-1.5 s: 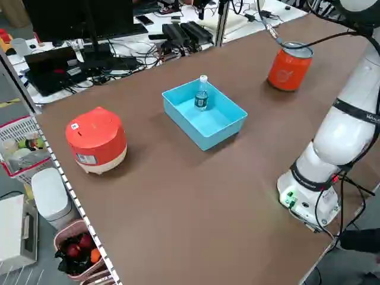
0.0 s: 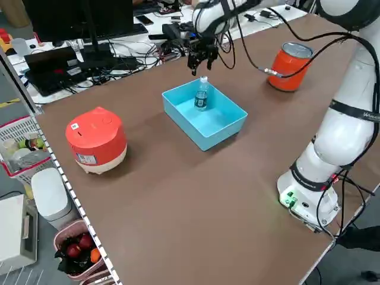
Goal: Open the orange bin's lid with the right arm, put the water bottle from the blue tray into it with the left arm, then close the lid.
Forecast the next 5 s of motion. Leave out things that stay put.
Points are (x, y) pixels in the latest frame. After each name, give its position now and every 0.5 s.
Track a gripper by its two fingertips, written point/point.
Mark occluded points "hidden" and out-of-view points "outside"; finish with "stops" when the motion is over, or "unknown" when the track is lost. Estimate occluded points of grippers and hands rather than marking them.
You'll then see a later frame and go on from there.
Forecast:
clear water bottle: (202, 94) (202, 94) (202, 93) (207, 68) (218, 54) (233, 45) (248, 37) (268, 32) (294, 31) (297, 42) (295, 56)
round gray bin lid: (297, 50) (297, 50) (297, 50) (297, 50) (297, 50) (299, 47) (302, 44) stops
left gripper: (194, 75)/(210, 69) (197, 78)/(208, 74) (200, 82)/(207, 79) (205, 54)/(214, 51) (216, 38)/(224, 36) (231, 29)/(239, 28) (247, 22)/(255, 20) (268, 17)/(276, 15) (296, 17)/(303, 15) (296, 18)/(307, 15) (289, 19)/(304, 15)
right gripper: outside outside (303, 34)/(305, 35) (295, 42)/(297, 43) (292, 47)/(294, 47) outside outside outside outside outside outside

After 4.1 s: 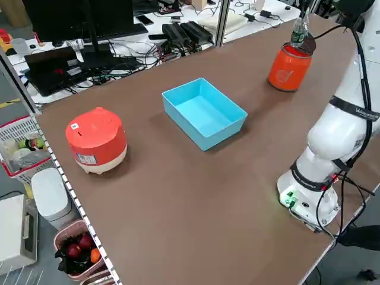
clear water bottle: (299, 30) (297, 45) (294, 59) (293, 68) (293, 68) (293, 68) hidden hidden hidden hidden hidden
round gray bin lid: (303, 42) (303, 42) (303, 42) (303, 42) (303, 42) (303, 42) (299, 47) (297, 50) stops
left gripper: (301, 17)/(308, 15) (294, 18)/(306, 15) (287, 19)/(304, 15) (272, 20)/(291, 15) (243, 20)/(260, 15) (215, 20)/(230, 14) (215, 13)/(232, 8) (215, 9)/(232, 4) stops
right gripper: outside outside outside outside outside (307, 36)/(309, 36) (300, 45)/(303, 46) (296, 51)/(299, 51) (297, 49)/(299, 50) (297, 48)/(300, 49) outside

